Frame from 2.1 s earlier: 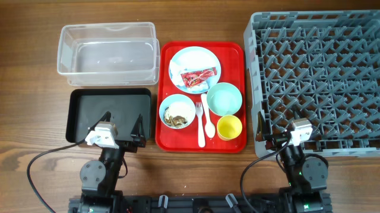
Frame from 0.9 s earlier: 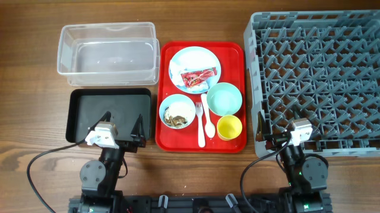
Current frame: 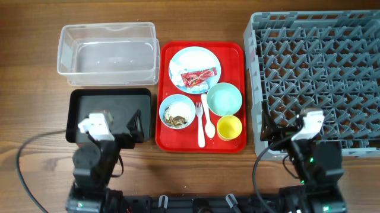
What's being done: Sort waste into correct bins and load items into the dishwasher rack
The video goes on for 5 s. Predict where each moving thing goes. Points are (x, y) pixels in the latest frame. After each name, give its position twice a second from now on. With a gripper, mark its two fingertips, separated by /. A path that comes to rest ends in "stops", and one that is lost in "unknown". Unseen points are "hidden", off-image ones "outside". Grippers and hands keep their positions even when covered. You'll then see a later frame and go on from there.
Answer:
red candy wrapper: (198, 77) (198, 77) (198, 77) (198, 77) (196, 74) (177, 56) (135, 36) (140, 54) stops
crumpled white napkin: (186, 78) (186, 78) (186, 78) (186, 78) (188, 79) (172, 65) (130, 49) (129, 64) (127, 64) (126, 64) hidden
yellow cup: (229, 128) (229, 128) (229, 128) (229, 128) (229, 128) (229, 128) (229, 128) (229, 128) (229, 128) (219, 113) (207, 75)
left gripper: (106, 111)/(139, 110) (131, 100)/(139, 118) (172, 59)/(170, 79) (192, 69)/(188, 85) (186, 76)/(185, 81) (170, 61)/(169, 66) (131, 43)/(132, 52) (156, 63)/(156, 81) (218, 113)/(211, 125) (212, 107)/(209, 112) (196, 73)/(194, 80)
right gripper: (263, 110)/(295, 109) (263, 124)/(267, 105) (262, 125)/(264, 104) (262, 125)/(264, 104) (262, 125)/(264, 104) (262, 125)/(264, 104) (262, 125)/(264, 104) (263, 126)/(266, 104) (267, 126)/(273, 106) (253, 120)/(260, 103) (222, 106)/(234, 94)

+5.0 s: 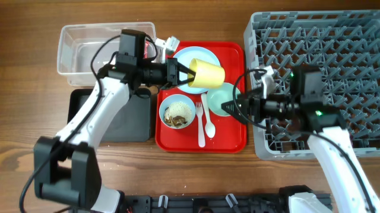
yellow cup: (206, 74) (214, 83) (215, 83) (215, 83) (230, 81) (254, 77) (298, 89) (342, 102) (361, 107) stops
left gripper: (195, 73)/(194, 79) (200, 79)/(198, 88) (200, 79)/(197, 89) (200, 78)/(197, 89) (185, 78)/(184, 89) (158, 77)/(163, 89) (153, 75)/(157, 89) (149, 73)/(152, 90) stops
right gripper: (222, 106)/(234, 96) (217, 96)/(231, 79) (218, 96)/(233, 79) (218, 94)/(232, 80) (232, 89)/(243, 77) (256, 83)/(262, 72) (301, 96)/(300, 81) (345, 109)/(337, 90) (339, 95)/(334, 81) (267, 88)/(266, 74) (231, 94)/(235, 85)

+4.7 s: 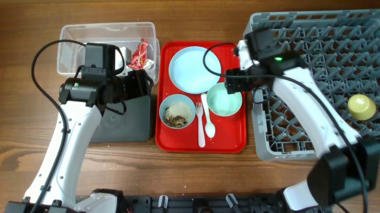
mint green bowl: (224, 99) (223, 100) (231, 79) (331, 20) (366, 47) (359, 57) hidden hidden hidden hidden hidden
light blue bowl: (177, 111) (177, 111) (177, 111) (177, 111) (177, 111) (177, 111) (177, 111) (177, 111) (178, 111) (157, 104) (132, 101)
rice and food scraps: (177, 114) (177, 114) (177, 114) (177, 114) (177, 114) (177, 114) (177, 114) (177, 114) (178, 113) (156, 107) (128, 113)
left gripper: (147, 72)/(150, 91) (147, 72)/(150, 91) (147, 72)/(150, 91) (147, 72)/(150, 91) (147, 72)/(150, 91) (147, 72)/(150, 91) (167, 86)/(164, 99) (191, 104)/(183, 110) (199, 111)/(191, 114) (173, 100)/(169, 104) (137, 93)/(134, 98)
right gripper: (229, 91)/(228, 75) (233, 96)/(240, 92) (242, 79)/(246, 76) (333, 28)/(337, 23) (366, 41)/(369, 37) (360, 55)/(362, 50) (330, 66)/(333, 55) (296, 76)/(299, 59) (283, 80)/(286, 60) stops

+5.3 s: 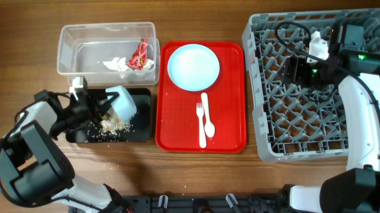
light blue bowl: (122, 102) (123, 101) (147, 101) (186, 107) (189, 106) (191, 105) (193, 104) (226, 67) (303, 17) (343, 24) (324, 30)
left gripper: (118, 93)/(114, 98) (116, 91)/(113, 96) (148, 93)/(144, 98) (202, 103)/(198, 109) (167, 92)/(168, 106) (136, 83)/(143, 102) (128, 82)/(137, 101) stops
right gripper: (283, 80)/(286, 60) (283, 80)/(286, 60) (283, 80)/(286, 60) (283, 81)/(286, 62) (258, 87)/(260, 69) (229, 94)/(232, 81) (206, 102)/(213, 97) (236, 70)/(241, 66) (311, 23)/(313, 18) (349, 27)/(349, 22) (330, 34)/(331, 26)

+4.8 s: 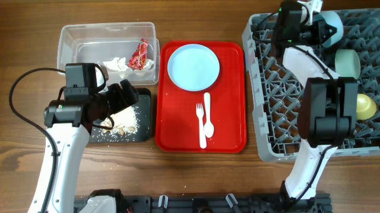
light blue bowl: (330, 28) (316, 33) (305, 38) (305, 38) (305, 38) hidden hidden hidden (305, 38) stops
light blue plate: (193, 67) (193, 67) (193, 67) (193, 68) (206, 60) (270, 19) (286, 46) stops
right gripper: (334, 33)/(334, 27) (324, 37)/(327, 25) (242, 52)/(241, 34) (208, 73)/(209, 60) (223, 69)/(225, 64) (287, 31)/(287, 25) (285, 53)/(287, 49) (261, 59)/(262, 44) (211, 101)/(221, 97) (204, 120)/(215, 119) (209, 122)/(216, 120)

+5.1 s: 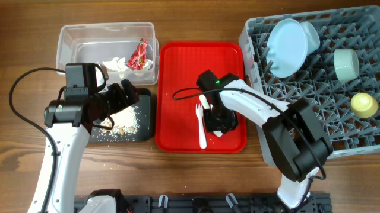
white plastic spoon: (211, 117) (211, 117) (211, 117) (213, 117) (235, 93) (272, 95) hidden hidden hidden hidden hidden
white plastic fork: (201, 125) (201, 125) (201, 125) (201, 125) (201, 125) (201, 125) (201, 125) (201, 125) (202, 125) (210, 121) (239, 104)
right gripper: (210, 122)/(216, 120) (210, 122)/(215, 120) (210, 122)/(215, 120) (211, 122)/(217, 120) (236, 103)/(240, 101) (271, 106)/(275, 105) (265, 100)/(267, 82) (214, 112)/(223, 105) (195, 117)/(206, 116) (207, 110)/(212, 110) (236, 92)/(241, 92)

